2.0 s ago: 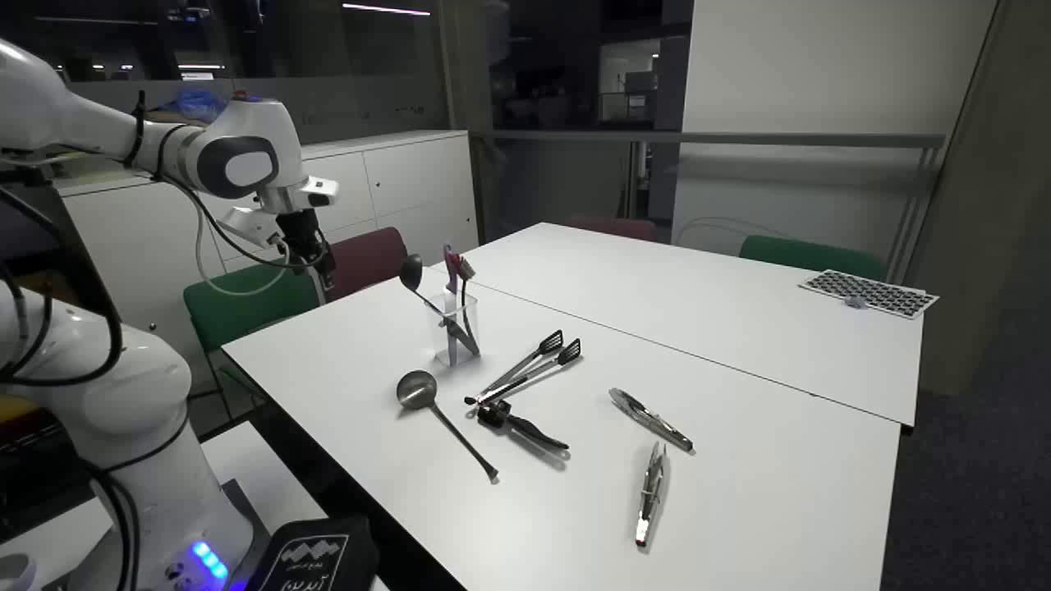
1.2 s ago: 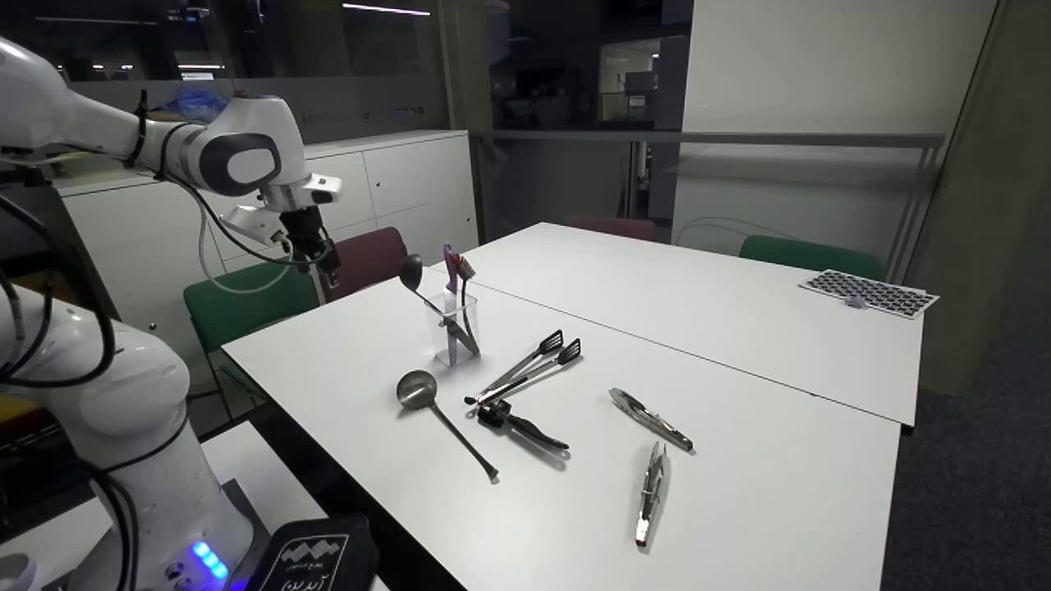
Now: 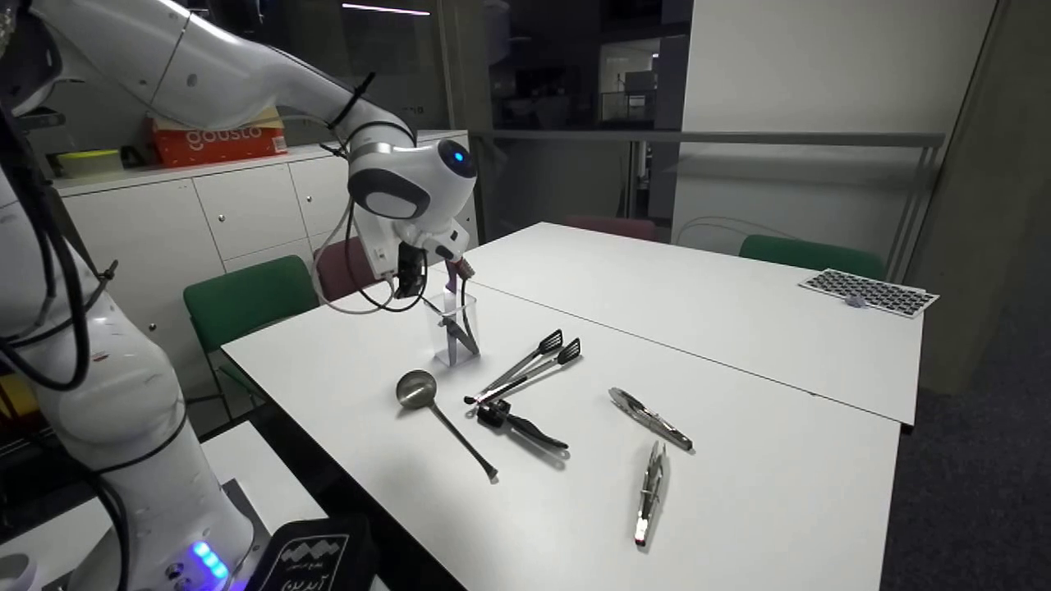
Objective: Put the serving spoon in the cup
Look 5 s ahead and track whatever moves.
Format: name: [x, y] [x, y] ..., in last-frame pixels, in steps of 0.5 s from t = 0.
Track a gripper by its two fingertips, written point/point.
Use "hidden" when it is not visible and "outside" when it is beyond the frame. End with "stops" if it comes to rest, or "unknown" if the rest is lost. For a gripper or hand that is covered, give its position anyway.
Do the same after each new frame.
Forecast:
gripper: [398, 298]/[383, 262] [401, 299]/[387, 264] [409, 319]/[395, 284] [433, 349]/[419, 313] [451, 364]/[440, 328] [454, 365]/[442, 329] [445, 381]/[435, 345] [438, 392]/[429, 356] [437, 389]/[427, 353] [430, 395]/[420, 359] [422, 401]/[411, 365]

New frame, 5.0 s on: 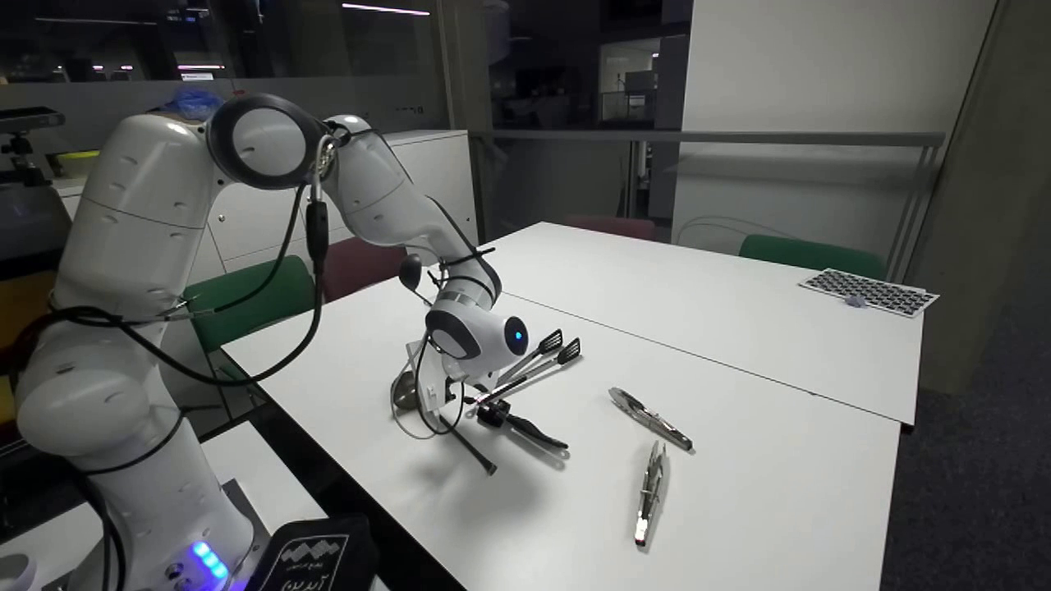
gripper: [422, 401]/[411, 365] [416, 395]/[403, 359] [410, 381]/[397, 349] [403, 374]/[397, 361] [400, 368]/[400, 368] [402, 372]/[398, 364] [408, 368]/[398, 340] [417, 368]/[406, 332] [414, 376]/[405, 340] [409, 378]/[401, 342] [402, 370]/[396, 347]

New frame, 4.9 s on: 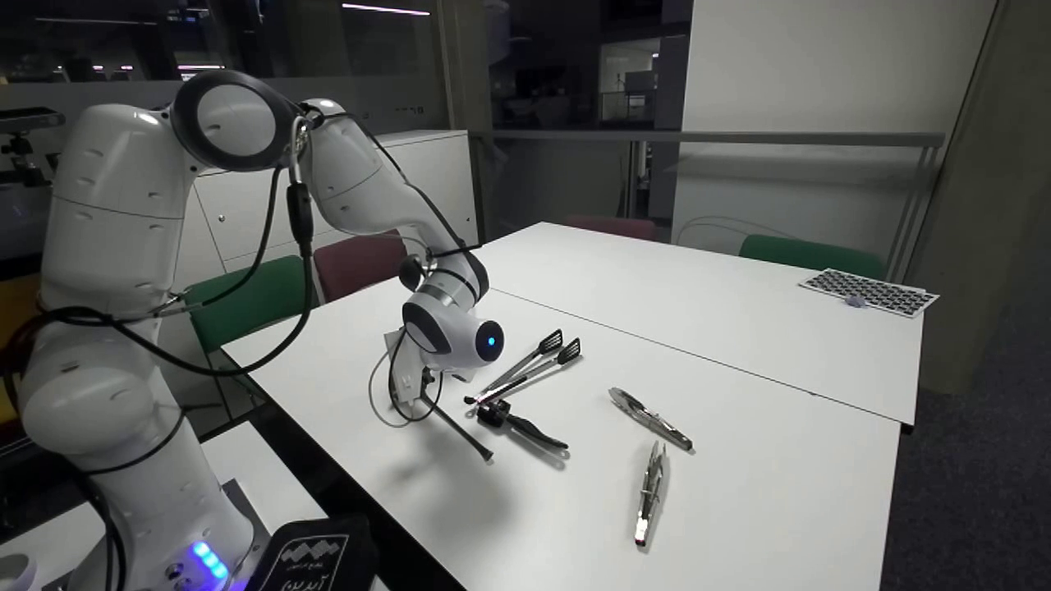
metal serving ladle: [430, 407] [427, 402] [425, 400] [416, 389] [407, 374] [398, 353] [396, 317] [372, 300] [355, 298] [343, 307] [348, 306]
gripper: [404, 373]/[397, 345] [399, 362]/[397, 355] [398, 359]/[398, 358] [385, 355]/[385, 354] [367, 342]/[367, 342] [362, 330]/[362, 329] [361, 300]/[360, 299] [325, 288]/[325, 287] [292, 292]/[291, 291] [268, 285]/[267, 284] [284, 258]/[284, 257]

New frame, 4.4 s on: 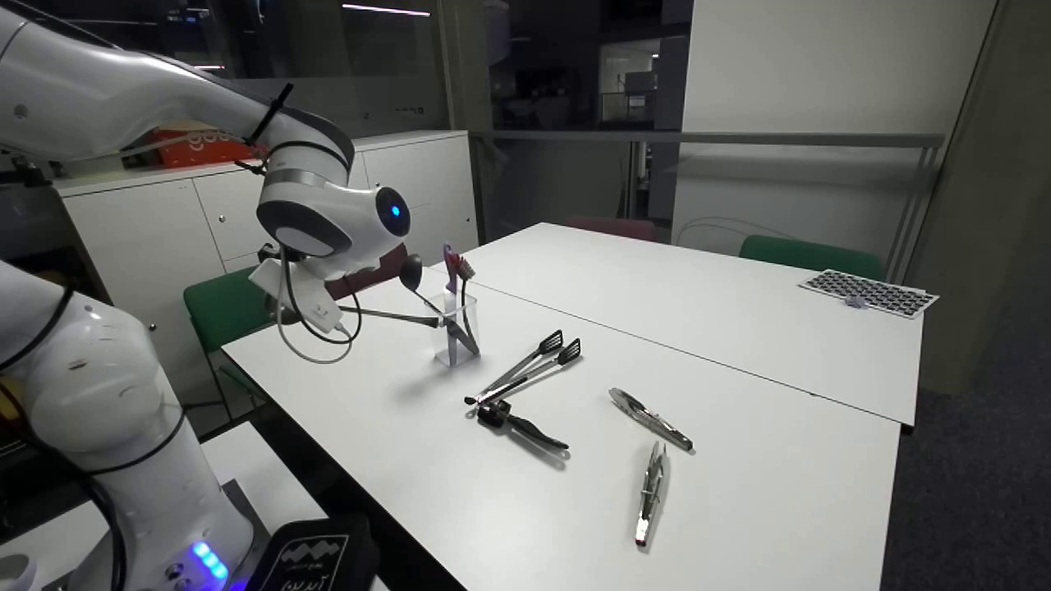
metal serving ladle: [342, 307] [347, 306] [353, 306] [359, 305] [357, 257] [356, 220] [376, 200] [396, 181] [401, 177] [376, 169] [340, 146]
gripper: [270, 290]/[270, 290] [278, 261]/[278, 260] [292, 262]/[292, 261] [296, 271]/[295, 270] [305, 235]/[304, 235] [288, 195]/[288, 195] [327, 199]/[326, 199] [349, 188]/[349, 188] [379, 191]/[379, 191] [344, 188]/[343, 188] [303, 159]/[303, 159]

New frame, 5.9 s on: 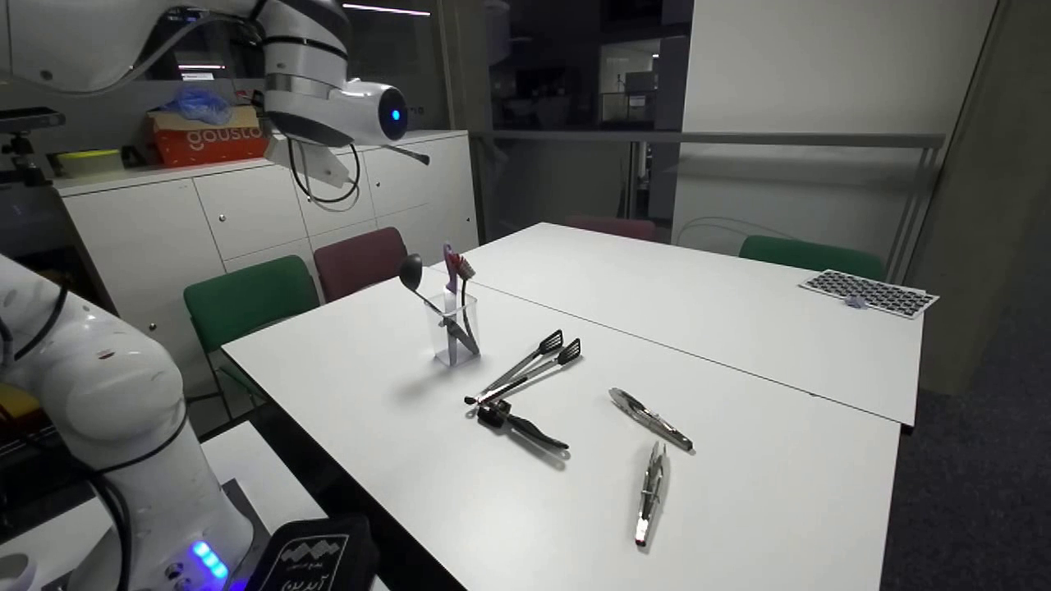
metal serving ladle: [335, 131] [355, 147] [369, 163] [382, 181] [396, 200] [414, 213] [422, 226] [430, 240] [438, 253] [447, 266] [455, 280]
gripper: [263, 118]/[262, 117] [298, 112]/[298, 111] [322, 119]/[322, 118] [342, 133]/[342, 132] [360, 151]/[360, 151] [376, 147]/[375, 147] [406, 175]/[406, 174] [398, 174]/[398, 174] [391, 171]/[391, 170] [407, 188]/[407, 188] [420, 202]/[420, 201]

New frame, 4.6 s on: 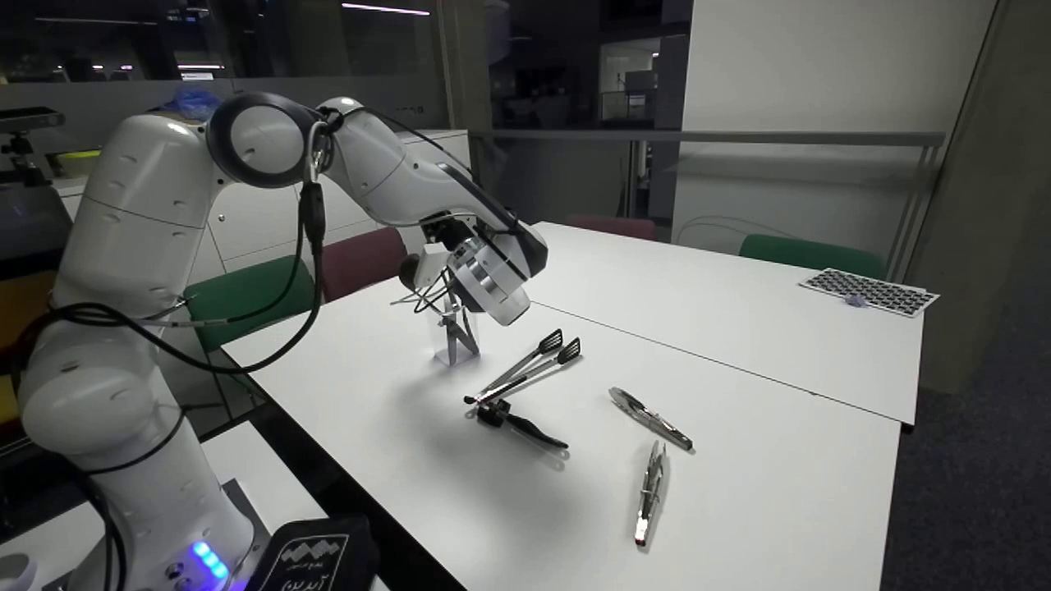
metal serving ladle: [448, 269] [457, 283] [466, 295] [469, 303] [471, 309] [468, 306] [453, 288] [440, 286] [439, 291] [439, 303] [440, 315]
red dish brush: [463, 292] [463, 292] [463, 292] [464, 294] [465, 296] [469, 297] [473, 297] [473, 299] [474, 301] [468, 307] [463, 314]
gripper: [410, 192]/[410, 191] [422, 204]/[423, 204] [436, 220]/[436, 220] [445, 232]/[446, 231] [452, 241]/[452, 240] [455, 248]/[455, 248] [432, 240]/[432, 223] [411, 242]/[397, 207] [422, 249]/[411, 234] [407, 224]/[407, 224] [431, 228]/[427, 224]

